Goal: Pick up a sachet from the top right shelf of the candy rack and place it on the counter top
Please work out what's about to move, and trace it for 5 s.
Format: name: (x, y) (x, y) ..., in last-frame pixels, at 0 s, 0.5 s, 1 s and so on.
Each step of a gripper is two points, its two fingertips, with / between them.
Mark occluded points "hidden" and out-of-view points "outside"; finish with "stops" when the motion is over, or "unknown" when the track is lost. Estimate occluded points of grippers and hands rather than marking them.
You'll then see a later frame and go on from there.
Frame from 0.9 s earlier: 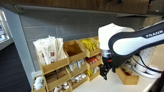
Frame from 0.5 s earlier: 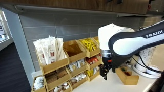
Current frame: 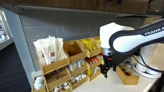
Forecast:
gripper: (114, 71)/(106, 77) (121, 61)/(112, 62) (123, 58)/(114, 59) (121, 52)/(111, 50) (116, 50)/(107, 45) (115, 49)/(106, 44) (111, 46)/(104, 40) (108, 46)/(102, 41) (106, 45)/(103, 42) (105, 46)/(102, 43) (103, 45)/(103, 45)

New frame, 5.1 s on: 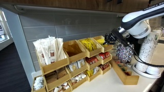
yellow sachet: (104, 45) (105, 43) (109, 41) (113, 46) (113, 58) (114, 70) (117, 81) (119, 87) (112, 90) stops
gripper: (103, 45)/(103, 44) (106, 41)/(106, 41) (109, 37)/(109, 37) (116, 43)/(116, 43) (118, 50)/(117, 50) (117, 61)/(117, 61) (118, 78)/(118, 78) (121, 80)/(121, 81) (121, 75)/(115, 77) (125, 63)/(116, 66) (129, 58)/(121, 61)

